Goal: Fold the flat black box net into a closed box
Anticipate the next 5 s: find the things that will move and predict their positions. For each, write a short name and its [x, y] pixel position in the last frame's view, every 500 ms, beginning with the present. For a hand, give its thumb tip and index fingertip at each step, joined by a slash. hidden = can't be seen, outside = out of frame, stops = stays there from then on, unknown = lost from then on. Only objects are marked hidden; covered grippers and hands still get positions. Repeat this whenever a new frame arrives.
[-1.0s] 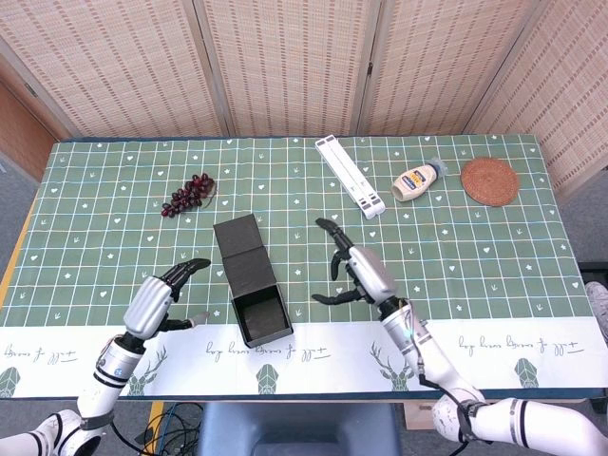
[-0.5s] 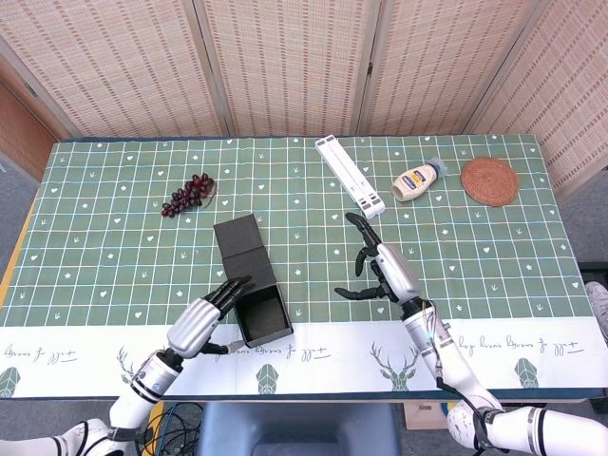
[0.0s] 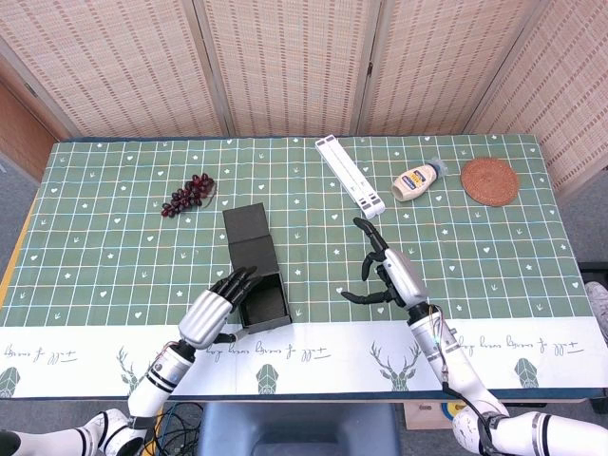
black cardboard box: [257, 270] [259, 266] [259, 266] [261, 265] [266, 263] [276, 273] [295, 290] [289, 322] [271, 303] [253, 298] [254, 296]
left robot hand: [248, 331]/[261, 277] [233, 330]/[236, 272] [229, 336]/[223, 274] [246, 327]/[237, 269] [253, 322]/[242, 267] [252, 334]/[250, 282] [259, 358]/[266, 300] [259, 345]/[269, 293] [246, 322]/[246, 268] [234, 323]/[224, 260] [219, 329]/[208, 266]
right robot hand: [341, 293]/[353, 219] [342, 294]/[355, 220] [344, 298]/[355, 222] [346, 298]/[358, 224] [347, 297]/[359, 227] [330, 295]/[340, 231] [304, 291]/[312, 231] [268, 297]/[273, 229] [256, 310]/[250, 239] [257, 311]/[242, 249] [263, 310]/[244, 268]

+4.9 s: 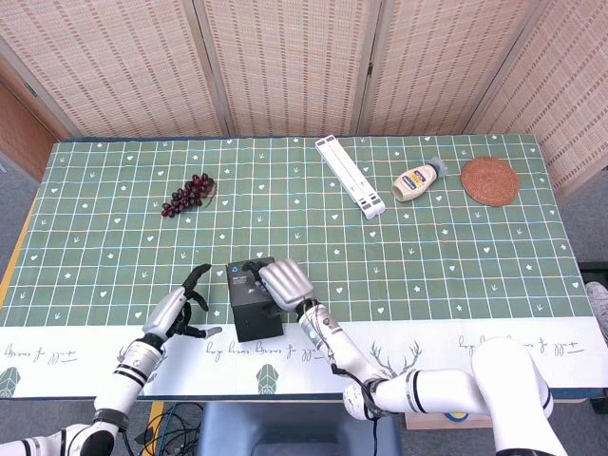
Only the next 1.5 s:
black cardboard box: [255, 299] [254, 284] [260, 294] [260, 294]
left robot hand: [221, 329]/[210, 266] [210, 331]/[199, 265] [199, 328]/[190, 260] [149, 314]/[141, 250]
right robot hand: [263, 312]/[243, 266] [263, 305]/[248, 274] [279, 304]/[265, 273] [396, 294]/[392, 269]

